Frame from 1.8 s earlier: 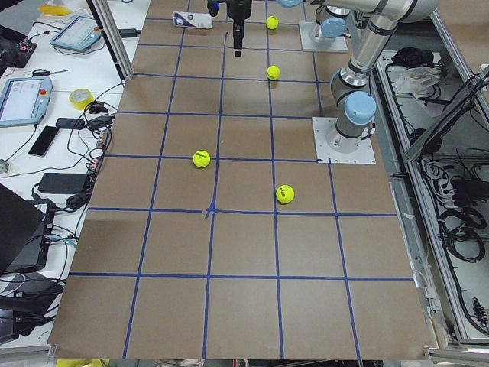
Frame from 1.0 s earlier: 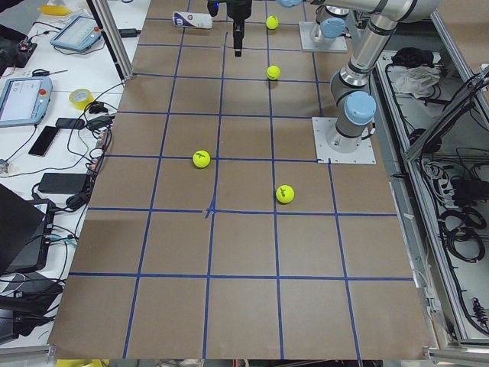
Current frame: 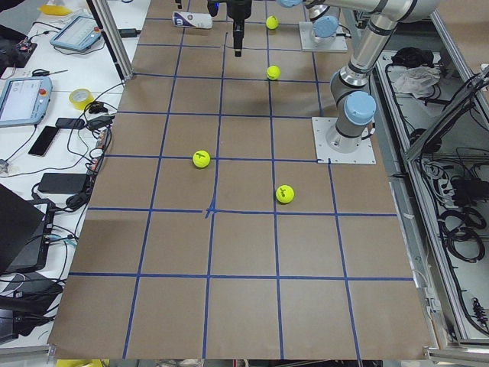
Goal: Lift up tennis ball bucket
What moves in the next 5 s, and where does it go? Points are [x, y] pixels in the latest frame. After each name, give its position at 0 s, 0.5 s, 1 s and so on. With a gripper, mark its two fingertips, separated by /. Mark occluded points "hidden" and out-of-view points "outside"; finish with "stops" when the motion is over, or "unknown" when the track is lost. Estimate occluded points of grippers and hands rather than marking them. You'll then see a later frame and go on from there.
white tennis ball can: [193, 20] [193, 20] [193, 20] [193, 20] [196, 22] [198, 24] [201, 28] [205, 43] [209, 58] [212, 68] [214, 74]
robot's right gripper: [182, 8]/outside [178, 17]/[181, 8] [179, 24]/[182, 15] [181, 30]/[185, 22] [181, 29]/[183, 23] [180, 27]/[182, 20] [192, 41]/[190, 36] [202, 55]/[197, 51] [206, 71]/[197, 68] [217, 84]/[206, 83] [218, 92]/[208, 91]

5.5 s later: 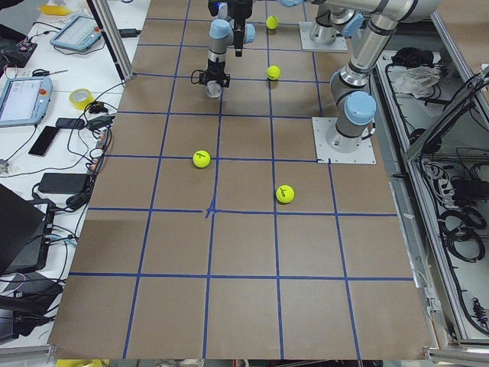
white tennis ball can: [215, 80] [217, 84] [218, 85] [218, 85] [217, 83] [217, 82] [217, 80] [215, 76] [212, 70] [206, 63] [201, 74]
robot's left gripper: [239, 58]/[240, 42] [238, 60]/[239, 44] [231, 70]/[231, 53] [225, 90]/[225, 72] [220, 91]/[219, 72] [217, 96]/[216, 77] [219, 91]/[217, 75] [217, 83]/[217, 81] [212, 70]/[211, 68] [205, 51]/[205, 51] [203, 61]/[203, 61]
robot's right gripper: [222, 94]/[210, 93] [227, 84]/[209, 83] [219, 57]/[202, 54] [214, 31]/[200, 27] [220, 18]/[210, 11] [222, 9]/[216, 1] stops

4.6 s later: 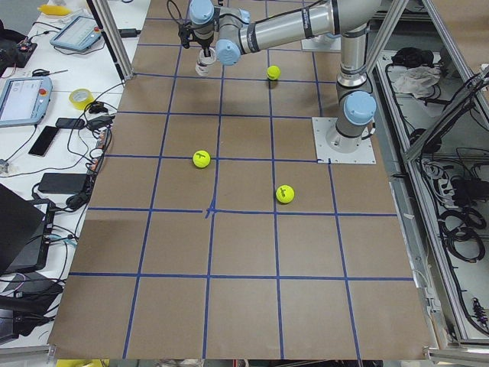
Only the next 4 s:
white tennis ball can: [206, 62] [200, 76] [198, 77] [196, 77] [194, 76] stops
robot's left gripper: [205, 51]/[205, 51] [203, 61]/[203, 61] [199, 62]/[199, 62] [201, 66]/[203, 61] [198, 62]/[203, 50] [197, 50]/[202, 37] [208, 38]/[213, 25] [226, 46]/[230, 32] [231, 49]/[232, 34]
robot's right gripper: [221, 11]/[217, 3] [221, 11]/[217, 3] [222, 10]/[217, 2] [225, 3]/outside outside stops

